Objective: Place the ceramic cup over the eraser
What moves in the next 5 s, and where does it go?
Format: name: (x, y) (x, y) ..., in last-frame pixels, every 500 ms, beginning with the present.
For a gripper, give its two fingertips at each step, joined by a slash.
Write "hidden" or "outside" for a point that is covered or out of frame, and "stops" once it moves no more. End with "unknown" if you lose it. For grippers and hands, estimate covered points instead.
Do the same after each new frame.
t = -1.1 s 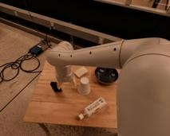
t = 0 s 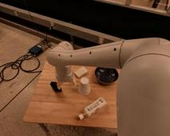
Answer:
white cup: (84, 86) (84, 86) (84, 86) (84, 86) (84, 86) (84, 86) (84, 86) (84, 86) (84, 86) (82, 83) (77, 79)
robot's right gripper: (59, 90)/(76, 88) (59, 90)/(76, 88) (59, 90)/(76, 88) (63, 89)/(79, 87) (74, 85)/(89, 84) (75, 82)/(90, 83) (77, 82)/(91, 83) (78, 84)/(90, 85) (83, 84)/(86, 84) (83, 80)/(84, 80) (76, 77)/(78, 76)

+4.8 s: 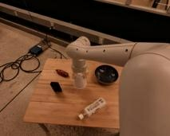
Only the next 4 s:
white cup: (80, 80) (72, 77) (64, 77) (57, 79) (55, 81) (55, 83) (56, 85) (56, 88) (57, 90)
robot's right gripper: (79, 78)/(80, 78) (71, 74)/(72, 74) (62, 74)/(63, 74) (56, 76)/(57, 75) (53, 77)/(54, 77) (52, 80)/(55, 78) (48, 85)/(61, 79) (47, 87)/(64, 79) (47, 87)/(64, 79)

